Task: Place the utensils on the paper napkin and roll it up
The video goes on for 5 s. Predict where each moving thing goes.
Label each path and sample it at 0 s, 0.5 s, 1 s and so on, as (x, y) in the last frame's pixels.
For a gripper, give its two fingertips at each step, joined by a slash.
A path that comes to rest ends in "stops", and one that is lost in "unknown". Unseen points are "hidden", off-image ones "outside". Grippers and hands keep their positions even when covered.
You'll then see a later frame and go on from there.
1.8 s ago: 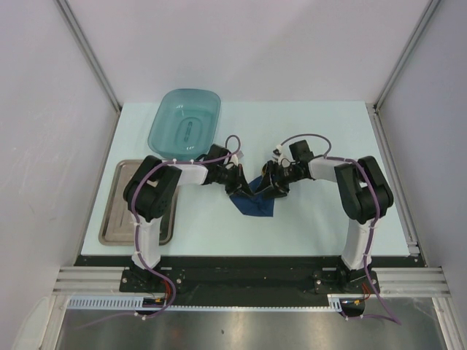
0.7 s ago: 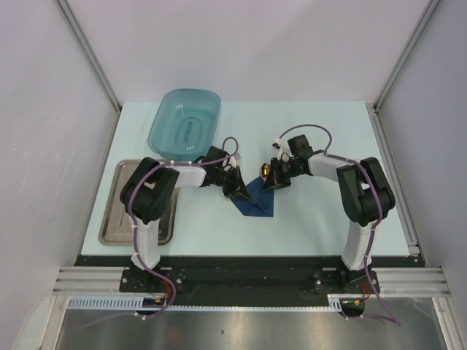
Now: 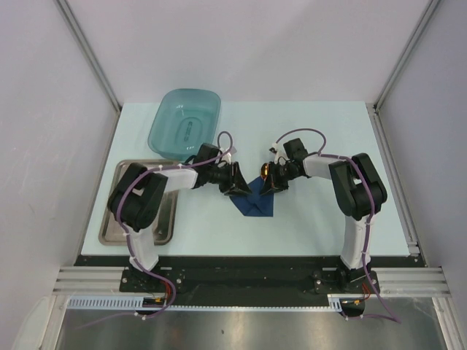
robot's left gripper: (247, 195)/(252, 192) (263, 200)/(266, 199) (260, 208)/(260, 208) (260, 208)/(260, 208) (260, 208)/(260, 208) (257, 207)/(260, 206) (223, 200)/(232, 196) (243, 199)/(251, 195) (245, 190)/(254, 188) (237, 202)/(242, 199) (241, 199)/(241, 199)
robot's right gripper: (260, 194)/(260, 194) (260, 194)/(260, 194) (260, 194)/(260, 194) (259, 183)/(260, 184) (259, 186)/(259, 186) (260, 192)/(260, 192) stops

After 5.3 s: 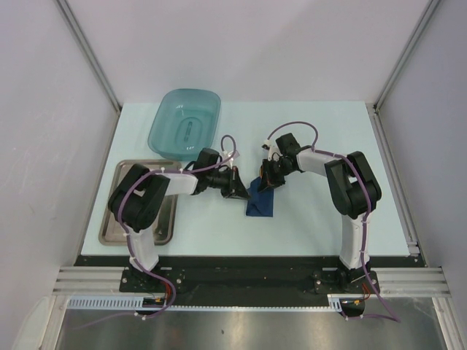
robot's left gripper: (252, 198)/(252, 198) (258, 207)/(258, 207) (257, 207)/(257, 207) (257, 207)/(257, 207) (257, 207)/(257, 207) (266, 200)/(266, 200) (269, 206)/(269, 206) stops
robot's right gripper: (259, 192)/(259, 192) (259, 192)/(259, 192) (260, 188)/(261, 188) (264, 183)/(264, 183) (263, 190)/(263, 190) (262, 190)/(262, 190) (262, 190)/(262, 190) (265, 188)/(266, 189) (268, 187)/(268, 187) (267, 186)/(268, 186) (271, 182)/(271, 182)

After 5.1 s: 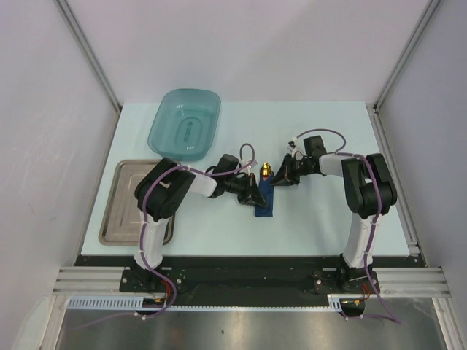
robot's left gripper: (266, 205)/(266, 205) (266, 205)/(266, 205) (264, 199)/(264, 199) (249, 203)/(249, 203) (251, 198)/(251, 198) (269, 199)/(269, 199) (275, 205)/(275, 205) (275, 209)/(275, 209) (275, 210)/(275, 210) (275, 210)/(275, 210) (265, 207)/(267, 207)

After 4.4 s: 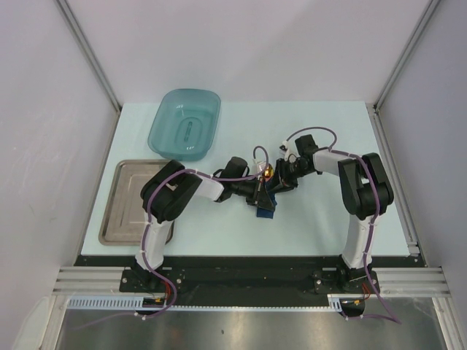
robot's left gripper: (275, 210)/(275, 210) (266, 209)/(268, 208) (265, 203)/(266, 203) (271, 211)/(271, 211) stops
robot's right gripper: (268, 191)/(271, 192) (271, 192)/(271, 192) (271, 192)/(271, 192) (269, 190)/(273, 192) (265, 182)/(271, 183) (273, 183)/(274, 183) (270, 179)/(275, 181) (269, 185)/(273, 185) (274, 189)/(274, 189) (274, 189)/(274, 189) (274, 188)/(280, 190)

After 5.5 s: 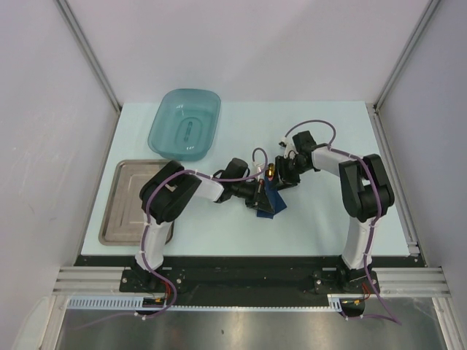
dark blue paper napkin: (271, 198) (270, 196) (269, 189) (267, 171) (259, 162) (258, 181) (258, 186) (257, 184) (255, 181) stops
gold spoon: (269, 189) (268, 186) (268, 179) (264, 160) (254, 153) (247, 175) (246, 180) (246, 179) stops
robot's left gripper: (274, 212)/(274, 212) (273, 210)/(274, 210) (248, 168)/(260, 170) (225, 149)/(241, 154) (220, 147)/(229, 163) (242, 162)/(243, 182) (254, 173)/(253, 183) (254, 178)/(254, 179) (252, 170)/(252, 171) (253, 170)/(253, 170) (254, 173)/(254, 174)
robot's right gripper: (271, 188)/(277, 189) (276, 188)/(276, 188) (272, 177)/(272, 177) (268, 159)/(268, 159) (257, 152)/(257, 152) (254, 175)/(254, 175) (253, 179)/(253, 179) (254, 180)/(254, 174) (270, 192)/(272, 174) (274, 186)/(274, 186) (267, 179)/(267, 179)

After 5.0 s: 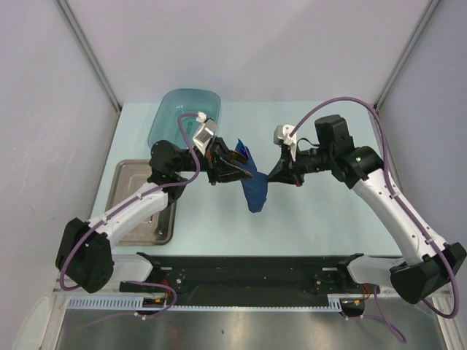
dark blue paper napkin: (253, 179) (252, 174) (250, 164) (248, 154) (246, 145) (246, 146) (248, 148) (249, 148) (249, 145) (249, 142) (248, 140)
gold spoon: (246, 176) (247, 172) (245, 161) (242, 151) (239, 140) (239, 140) (239, 142) (240, 142) (240, 138) (241, 135) (241, 133)
iridescent blue knife: (248, 174) (250, 171) (248, 161) (245, 151) (242, 141) (242, 141) (243, 142) (244, 142) (244, 139) (244, 135) (244, 133)
robot's left gripper: (254, 173)/(254, 174) (256, 170)/(256, 170) (249, 138)/(249, 138) (244, 132)/(244, 132) (245, 134)/(245, 135) (246, 137)/(246, 138) (247, 139)/(247, 139) (247, 139)/(247, 139) (247, 133)/(247, 133) (247, 131)/(247, 131) (247, 129)/(247, 129)
robot's right gripper: (267, 179)/(267, 179) (253, 178)/(253, 178) (278, 146)/(283, 139) (258, 149)/(263, 140) (247, 157)/(251, 146) (245, 160)/(249, 149) (247, 157)/(254, 143) (246, 164)/(252, 150) (257, 159)/(268, 141) (257, 153)/(263, 143) (253, 154)/(258, 145)

